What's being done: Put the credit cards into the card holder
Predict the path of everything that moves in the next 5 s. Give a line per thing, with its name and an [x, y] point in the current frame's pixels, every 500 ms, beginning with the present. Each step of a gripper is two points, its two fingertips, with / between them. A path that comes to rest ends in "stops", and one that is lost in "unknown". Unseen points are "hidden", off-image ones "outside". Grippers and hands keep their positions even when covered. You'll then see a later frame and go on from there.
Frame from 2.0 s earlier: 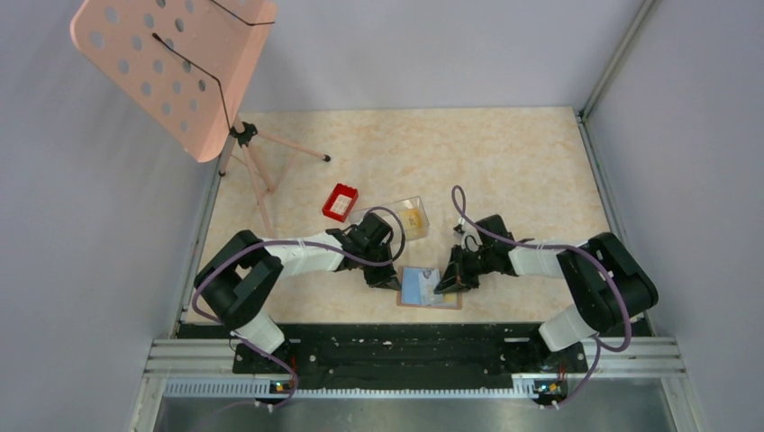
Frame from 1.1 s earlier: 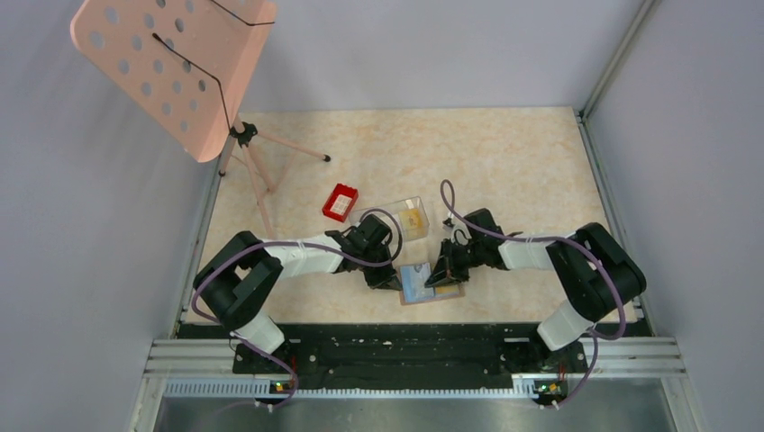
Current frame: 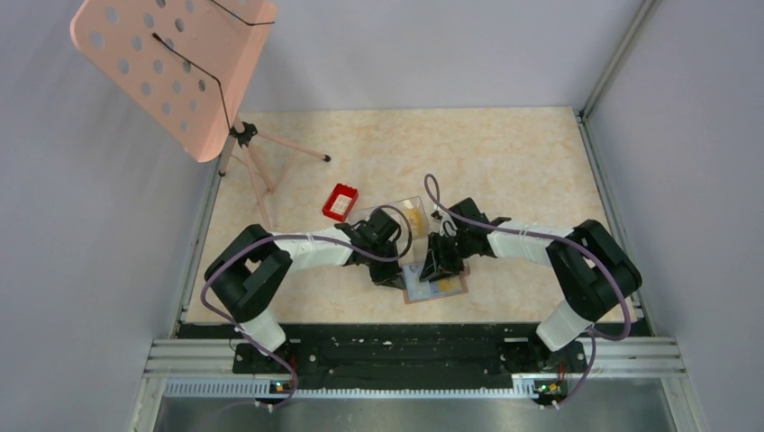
clear plastic box: [392, 223] [392, 223] [392, 222] [393, 221] [401, 225] [418, 235] stops
silver credit card: hidden hidden hidden hidden [383, 228] [401, 241] stops
robot's left gripper: [404, 287]/[404, 287] [393, 282]/[407, 280] [392, 255]/[409, 251] [378, 250]/[393, 244] [373, 253]/[388, 246] [371, 251]/[387, 244] [372, 247]/[384, 241] [377, 243]/[381, 241] [385, 244]/[385, 244] stops
robot's right gripper: [421, 279]/[427, 280] [420, 276]/[433, 276] [408, 222]/[425, 220] [423, 220]/[430, 220] [437, 223]/[438, 223] [448, 227]/[465, 223] [426, 211]/[443, 207] [412, 235]/[423, 234] [407, 245]/[420, 243] [396, 248]/[407, 246] [405, 247]/[406, 247]

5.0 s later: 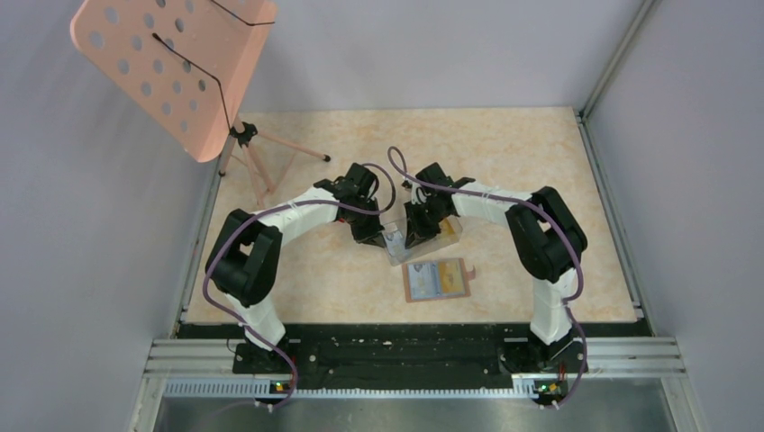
clear plastic box: [423, 237] [423, 237] [424, 237] [425, 237] [425, 237] [425, 237] [423, 236] [423, 235] [423, 231] [421, 220] [419, 208]
silver credit card: [399, 243] [398, 243] [397, 240] [396, 238] [396, 237] [394, 237] [399, 219] [431, 211] [447, 233] [452, 249] [455, 263]
robot's left gripper: [385, 245]/[385, 245] [386, 246]/[386, 246] [386, 246]/[386, 246] [387, 246]/[387, 246] [387, 246]/[387, 246] [385, 244]/[385, 244] [356, 242]/[356, 242] [368, 240]/[372, 238] [415, 266]/[419, 266] [424, 249]/[425, 249] [419, 237]/[426, 237]
robot's right gripper: [405, 247]/[405, 247] [406, 246]/[406, 246] [400, 244]/[400, 244] [390, 246]/[395, 245] [392, 248]/[396, 247] [397, 248]/[397, 248] [400, 225]/[400, 225] [431, 214]/[432, 214] [449, 242]/[449, 242] [454, 254]/[454, 254] [456, 267]/[456, 267]

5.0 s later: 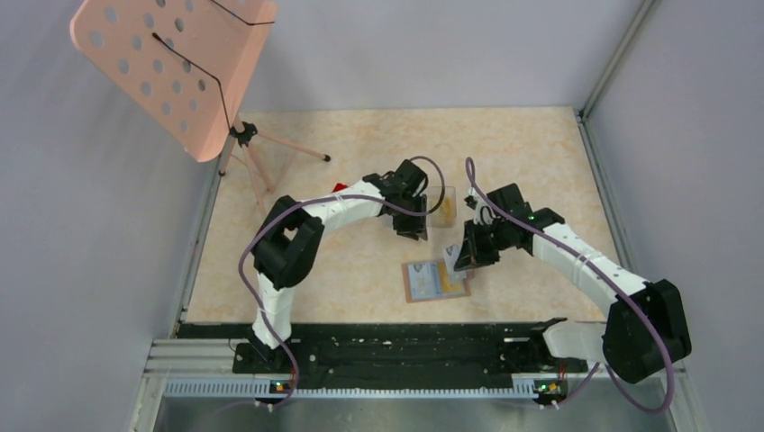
silver credit card: [423, 280] [423, 280] [423, 280] [425, 280] [429, 279] [433, 278] [433, 279] [442, 279] stops
silver credit card: [455, 263] [450, 270] [443, 276] [441, 278] [441, 276] [443, 267] [449, 245] [461, 239] [454, 252] [446, 265] [440, 274]
robot's left gripper: [418, 238]/[426, 238] [405, 270]/[414, 267] [409, 280]/[415, 278] [413, 279]/[415, 279] [422, 274]/[426, 274] [418, 276]/[418, 276] [420, 275]/[431, 273] [446, 273]/[457, 271] [416, 273]/[424, 269] [391, 281]/[393, 280] [393, 283]/[393, 283]
robot's right gripper: [456, 267]/[456, 267] [451, 273]/[451, 273] [444, 279]/[444, 279] [443, 283]/[443, 284] [443, 283]/[443, 283] [440, 268]/[440, 268] [448, 253]/[449, 253] [463, 244]/[463, 244] [454, 257]/[454, 257] [438, 273]/[438, 273] [438, 278]/[438, 278]

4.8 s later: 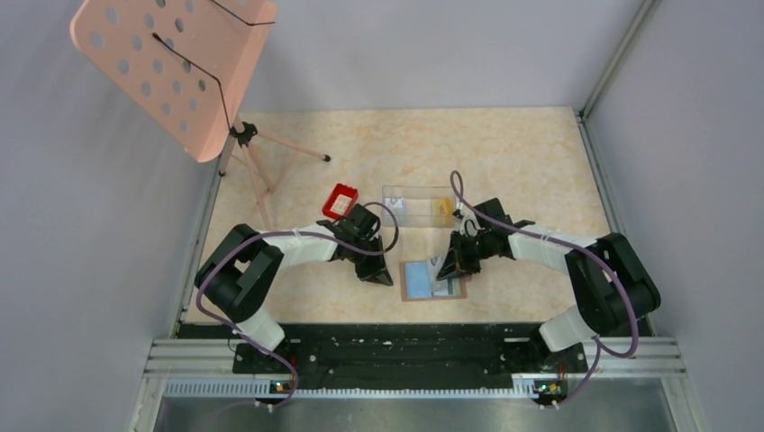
silver credit card: [441, 273] [439, 275] [437, 277] [435, 279] [432, 280] [430, 281] [430, 282] [431, 282] [429, 281] [424, 281] [420, 281]
robot's left gripper: [392, 283]/[392, 283] [395, 282]/[395, 282] [397, 282]/[397, 282] [398, 282]/[398, 282] [400, 283]/[400, 283] [401, 284]/[401, 284] [401, 284]/[401, 284] [402, 284]/[402, 284] [403, 283]/[403, 283] [402, 283]/[402, 283] [392, 283]/[406, 278]
robot's right gripper: [437, 278]/[438, 278] [437, 278]/[437, 278] [435, 281]/[435, 281] [433, 283]/[433, 283] [430, 284]/[430, 284] [429, 285]/[430, 286] [427, 285]/[429, 286] [427, 280]/[441, 282] [430, 281]/[442, 281] [423, 287]/[427, 287] [426, 277]/[428, 276]

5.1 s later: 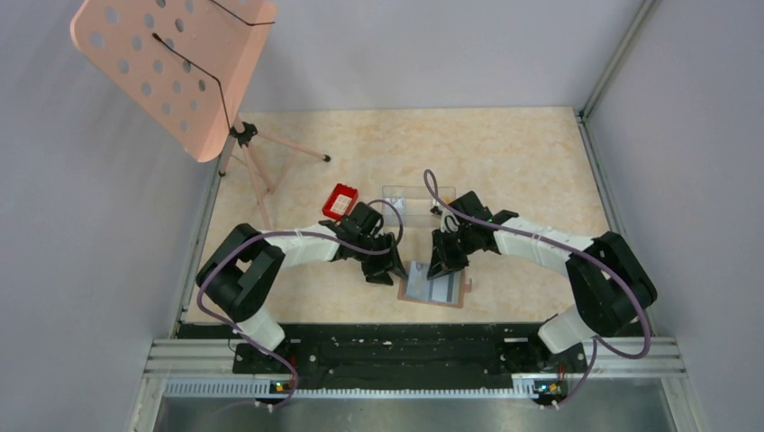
brown card holder: [432, 284] [432, 284] [434, 286] [438, 286] [443, 286] [437, 284] [424, 284] [411, 285] stops
silver credit card: [443, 285] [443, 285] [445, 287] [447, 288] [448, 289] [442, 287] [429, 286] [411, 284] hidden hidden hidden
silver credit card: [419, 280] [419, 280] [421, 281] [425, 281] [430, 280] [423, 280] [412, 280] [402, 282] hidden hidden hidden
robot's left gripper: [394, 283]/[407, 277] [395, 283]/[409, 275] [398, 282]/[412, 274] [407, 279]/[417, 273] [421, 275]/[429, 272] [415, 278]/[415, 278] [388, 278]/[388, 278] [394, 270]/[404, 269] [420, 281]/[430, 279] [423, 288]/[423, 288] [422, 286]/[429, 284]
robot's right gripper: [428, 276]/[430, 276] [437, 290]/[437, 290] [436, 290]/[436, 290] [435, 291]/[435, 291] [435, 291]/[435, 291] [435, 288]/[435, 288] [431, 277]/[432, 277] [430, 274]/[431, 274] [435, 272]/[435, 272] [428, 269]/[428, 269] [425, 274]/[425, 274]

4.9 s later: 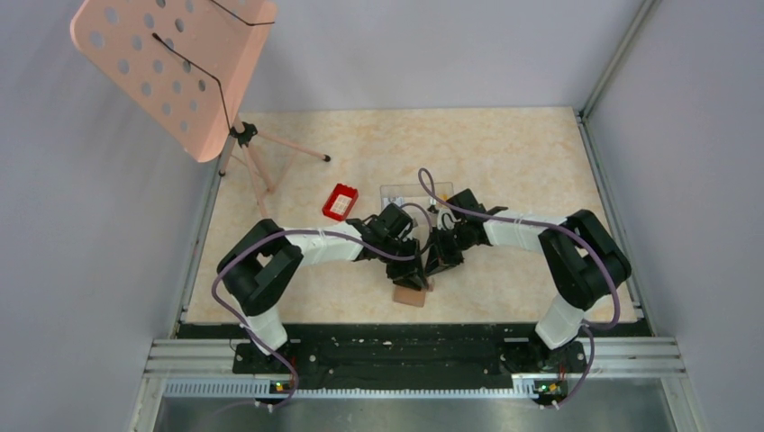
robot's left gripper: [421, 288]/[427, 286] [435, 279]/[440, 278] [423, 281]/[428, 281] [416, 279]/[424, 279] [427, 278]/[427, 278] [423, 278]/[423, 278] [413, 279]/[413, 279] [416, 277]/[425, 277] [424, 276]/[432, 276] [425, 280]/[430, 280] [423, 281]/[423, 281]

